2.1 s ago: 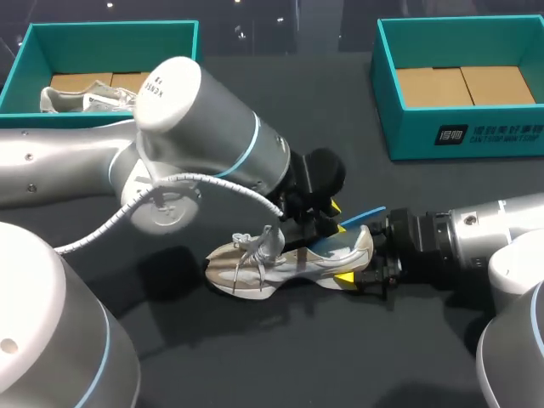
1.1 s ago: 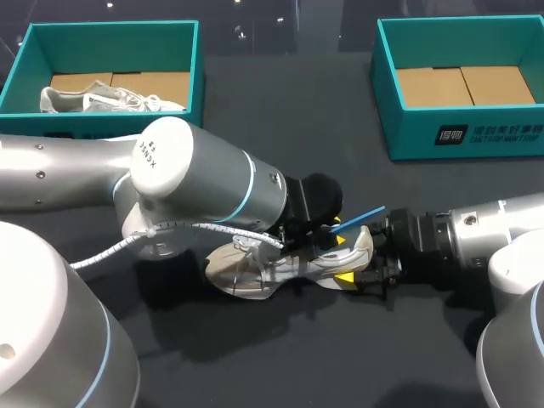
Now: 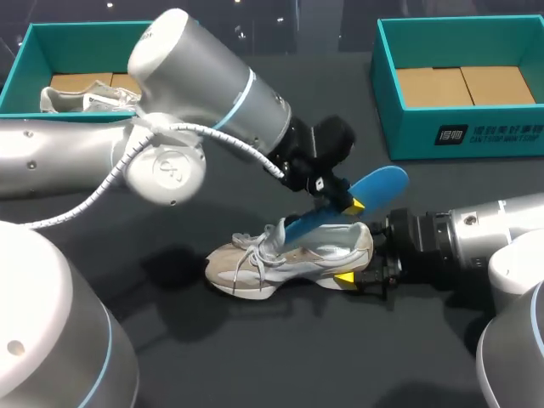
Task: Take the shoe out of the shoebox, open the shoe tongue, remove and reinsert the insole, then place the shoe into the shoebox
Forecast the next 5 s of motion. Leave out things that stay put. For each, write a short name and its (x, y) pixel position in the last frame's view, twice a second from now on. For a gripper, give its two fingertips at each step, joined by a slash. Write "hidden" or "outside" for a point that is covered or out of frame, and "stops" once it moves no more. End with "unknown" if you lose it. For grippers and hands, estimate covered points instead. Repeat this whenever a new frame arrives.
blue and black insole: (328, 216) (337, 195) (337, 175) (344, 162) (336, 159) (312, 166) (287, 173) (285, 180) stops
robot's left gripper: (359, 209)/(360, 211) (365, 192)/(366, 194) (356, 176)/(356, 178) (375, 145)/(375, 146) (361, 147)/(361, 148) (325, 155)/(325, 156) (303, 156)/(303, 157) (300, 163)/(300, 165) stops
robot's right gripper: (336, 280)/(336, 246) (336, 280)/(336, 245) (336, 280)/(336, 245) (336, 280)/(336, 246) (336, 280)/(336, 246) (336, 280)/(336, 246) (336, 280)/(336, 246) (336, 280)/(336, 246) (342, 283)/(343, 245) (372, 282)/(372, 247) (377, 277)/(382, 242)

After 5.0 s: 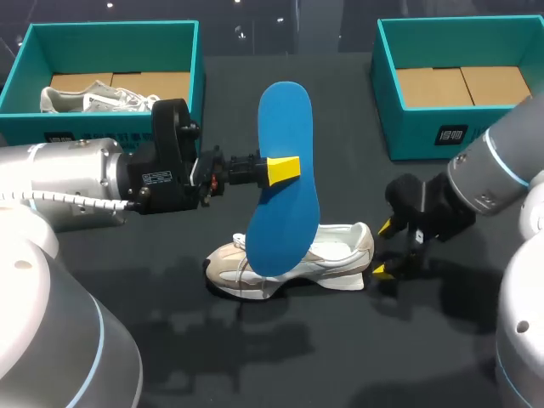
white and beige sneaker: (290, 260) (290, 260) (290, 260) (290, 260) (290, 260) (290, 260) (289, 259) (287, 255) (291, 249) (296, 244) (303, 241)
robot's right gripper: (377, 277)/(382, 242) (366, 272)/(370, 234) (355, 265)/(357, 226) (343, 248)/(344, 209) (327, 241)/(327, 204) (320, 247)/(320, 219) (317, 246)/(317, 234) (314, 242)/(314, 240) (320, 235)/(321, 233) (320, 234)/(321, 233) (332, 245)/(334, 244)

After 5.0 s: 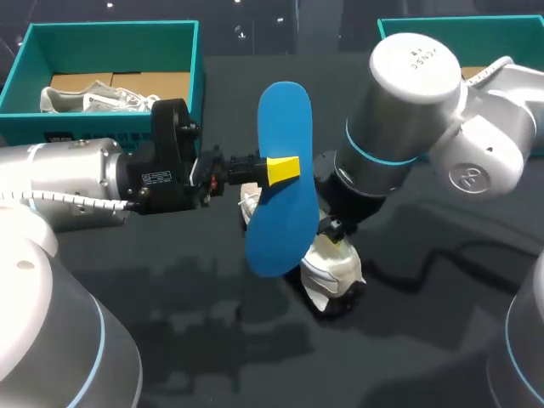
blue and black insole: (284, 181) (284, 181) (284, 181) (284, 181) (284, 181) (284, 181) (286, 168) (289, 147) (289, 137) (286, 134) (284, 129)
robot's left gripper: (298, 164)/(298, 166) (298, 164)/(298, 166) (298, 164)/(298, 166) (298, 164)/(298, 166) (298, 164)/(298, 166) (298, 164)/(298, 166) (295, 161)/(295, 163) (300, 148)/(300, 151) (300, 146)/(300, 149) (296, 147)/(295, 150) (300, 145)/(300, 148)
robot's right gripper: (332, 245)/(334, 244) (336, 247)/(338, 247) (329, 250)/(332, 250) (331, 257)/(334, 257) (322, 256)/(335, 257) (310, 232)/(353, 236) (316, 220)/(358, 230) (346, 193)/(378, 210) (359, 161)/(379, 185) (358, 143)/(373, 171) (359, 115)/(366, 152)

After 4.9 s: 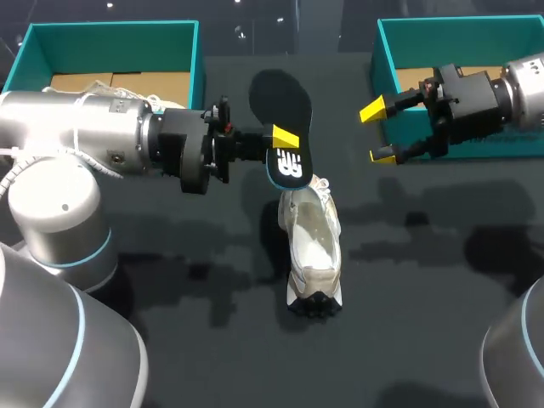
blue and black insole: (283, 128) (289, 130) (303, 132) (319, 134) (325, 137) (327, 140) (328, 142) (335, 150) (325, 163) (319, 167) (319, 167)
robot's left gripper: (298, 147)/(298, 149) (306, 148)/(306, 150) (318, 159)/(318, 161) (336, 154)/(336, 156) (343, 156)/(343, 158) (345, 160)/(345, 162) (348, 163)/(347, 165) (313, 127)/(305, 158) (292, 116)/(279, 156) (292, 95)/(271, 134) (305, 64)/(265, 95)
robot's right gripper: (360, 120)/(369, 155) (357, 114)/(363, 150) (344, 112)/(350, 149) (331, 118)/(335, 147) (327, 129)/(328, 143) (326, 134)/(327, 142) (327, 139)/(327, 141) (331, 148)/(331, 150) (322, 159)/(322, 161) (317, 163)/(317, 165) (317, 163)/(317, 165)

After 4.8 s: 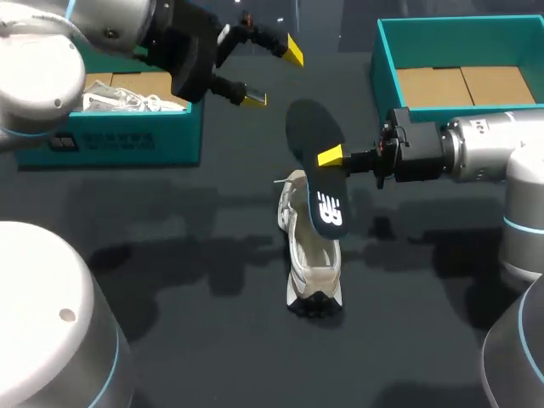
robot's left gripper: (299, 65)/(267, 100) (322, 46)/(278, 79) (354, 49)/(301, 73) (367, 66)/(310, 72) (377, 70)/(321, 68) (359, 75)/(303, 78) (334, 81)/(277, 94) (328, 80)/(276, 103) (299, 82)/(254, 110) (287, 77)/(252, 113) (273, 105)/(246, 138)

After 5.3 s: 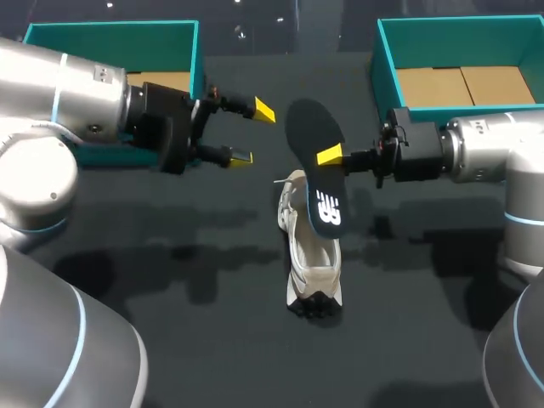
blue and black insole: (319, 167) (310, 166) (307, 168) (306, 171) (307, 171) (302, 174) (292, 180) (282, 186) (282, 193) (287, 204) (289, 211)
robot's left gripper: (272, 122)/(252, 158) (281, 130)/(275, 163) (295, 140)/(295, 159) (306, 144)/(306, 159) (312, 149)/(311, 157) (312, 152)/(312, 154) (292, 160)/(292, 162) (289, 170)/(289, 173) (277, 171)/(277, 174) (293, 197)/(292, 201) (294, 212)/(293, 215)
robot's right gripper: (317, 162)/(317, 164) (306, 160)/(306, 162) (304, 164)/(304, 166) (302, 166)/(302, 168) (304, 165)/(303, 167) (310, 164)/(309, 174) (350, 165)/(350, 192) (355, 190)/(360, 203) (370, 210)/(374, 208) (388, 250)/(389, 227) (397, 268)/(397, 234)

